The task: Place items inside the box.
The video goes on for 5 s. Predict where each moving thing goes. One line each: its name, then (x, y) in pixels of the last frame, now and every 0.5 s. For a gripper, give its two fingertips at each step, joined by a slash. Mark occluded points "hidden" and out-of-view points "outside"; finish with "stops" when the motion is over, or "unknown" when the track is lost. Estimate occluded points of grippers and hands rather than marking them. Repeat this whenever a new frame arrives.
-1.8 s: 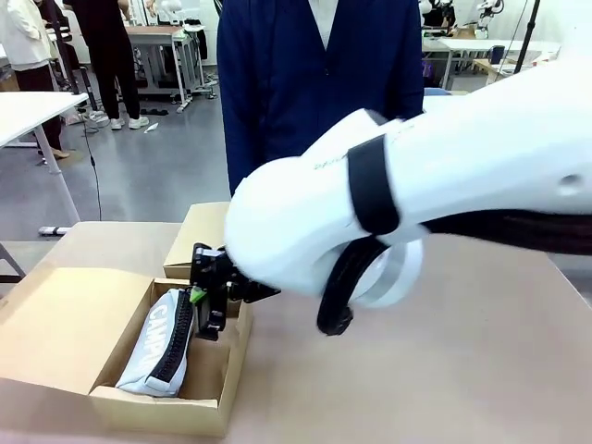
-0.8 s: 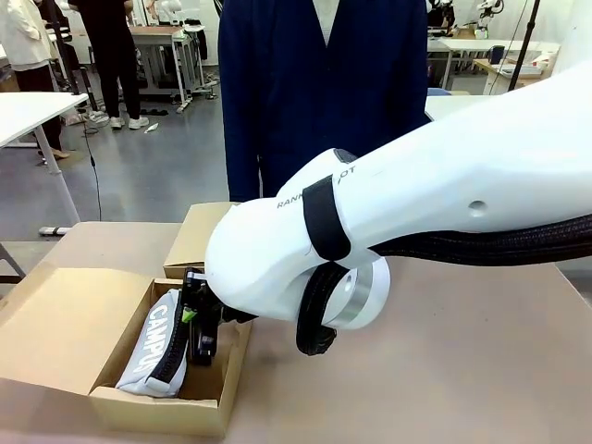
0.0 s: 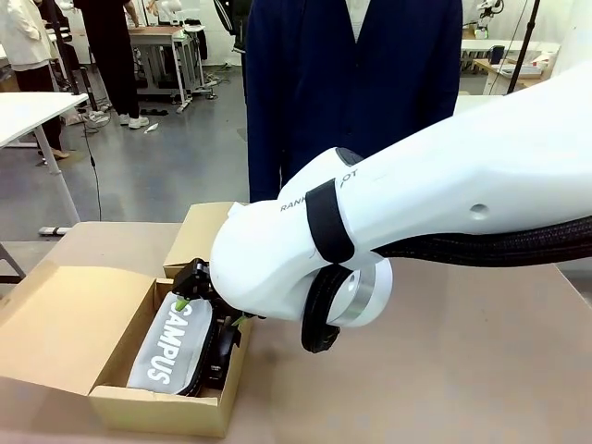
robot's left gripper: outside outside outside outside outside outside outside outside outside (5, 251)/(30, 235) (16, 232)/(25, 206)
robot's right gripper: (230, 321)/(180, 305) (278, 322)/(228, 308) (424, 301)/(381, 268) (575, 272)/outside (576, 259)/outside (580, 260)/outside stops

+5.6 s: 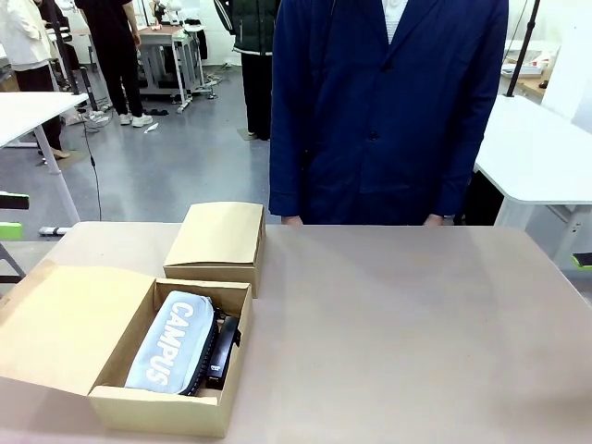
cardboard box with hinged lid: (128, 348) (128, 348) (128, 348) (128, 348) (128, 348) (127, 343) (140, 341) (162, 341) (173, 351) (175, 357) (175, 357)
robot's left gripper: (16, 232)/(25, 206) (19, 239)/(26, 207) outside/(20, 267) outside/(1, 264) (8, 327)/(32, 293) (25, 335)/(57, 302) (22, 321)/(67, 288) (72, 309)/(112, 277) (157, 313)/(182, 284) (181, 333)/(205, 296) (189, 341)/(208, 300)

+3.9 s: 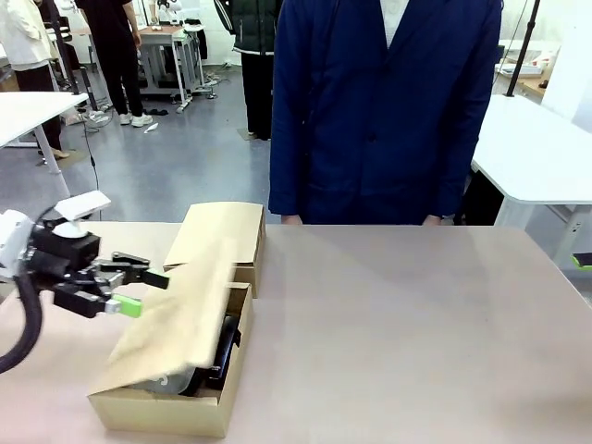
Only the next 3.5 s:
robot's left gripper: (143, 311)/(170, 283) (180, 328)/(204, 293) (187, 341)/(207, 300) (193, 341)/(211, 300) (141, 267)/(158, 239) (39, 245)/(51, 251) (47, 232)/(57, 255) (44, 236)/(53, 256)

